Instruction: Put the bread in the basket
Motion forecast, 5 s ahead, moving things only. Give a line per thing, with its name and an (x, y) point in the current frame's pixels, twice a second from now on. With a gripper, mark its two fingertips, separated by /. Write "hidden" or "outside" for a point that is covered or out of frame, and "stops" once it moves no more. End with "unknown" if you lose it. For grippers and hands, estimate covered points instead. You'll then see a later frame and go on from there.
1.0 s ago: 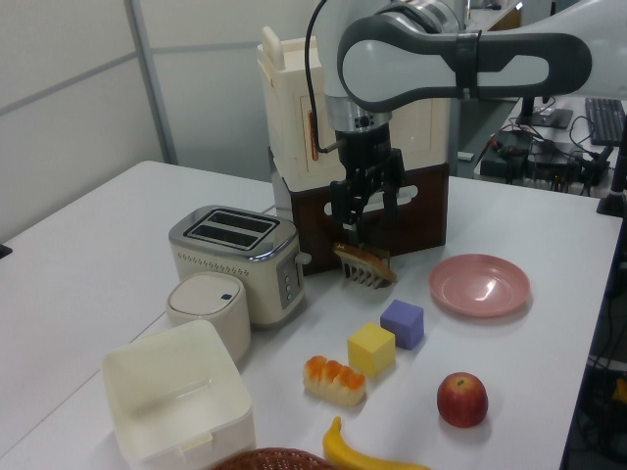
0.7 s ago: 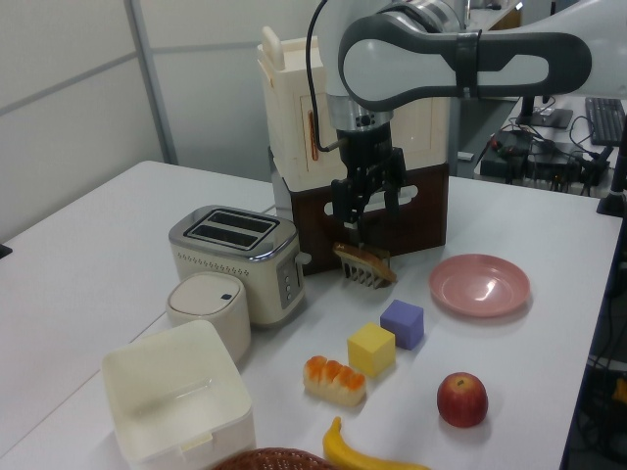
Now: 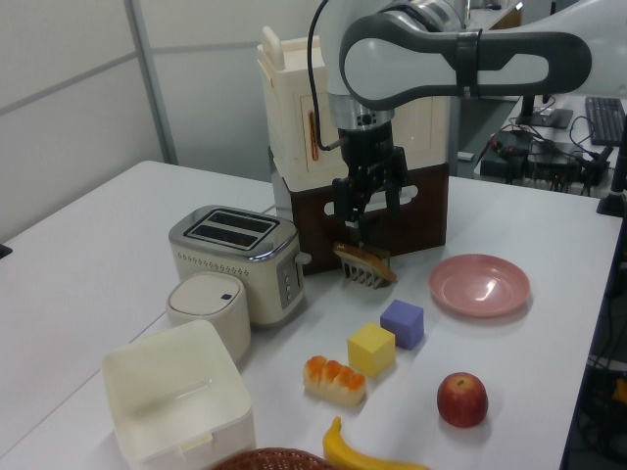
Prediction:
bread roll with orange topping: (334, 381) (334, 381) (334, 381) (334, 381) (334, 381) (334, 381) (334, 381) (334, 382) (338, 355) (324, 359) (299, 455)
gripper: (393, 214)/(360, 239) (393, 215)/(360, 240) (392, 221)/(360, 246) (392, 225)/(359, 251) (390, 229)/(358, 254) (360, 274)/(329, 303) (337, 336)/(307, 367) (342, 360)/(318, 388) (333, 353)/(326, 362) (321, 345)/(316, 350) (303, 446)/(290, 461)

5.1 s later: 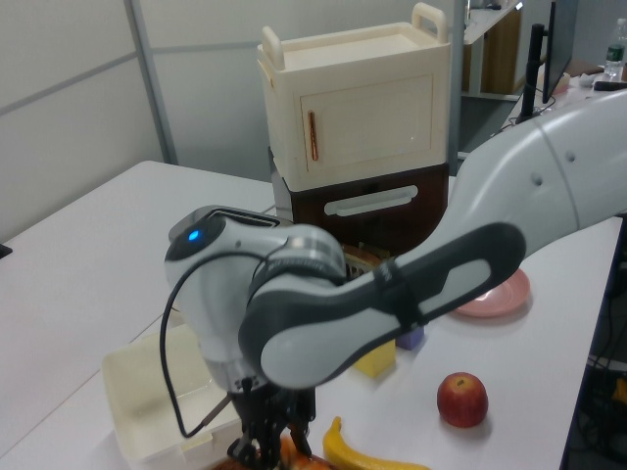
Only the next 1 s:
gripper: (302, 451)/outside (314, 413)/(273, 462) (376, 251)/(339, 283)

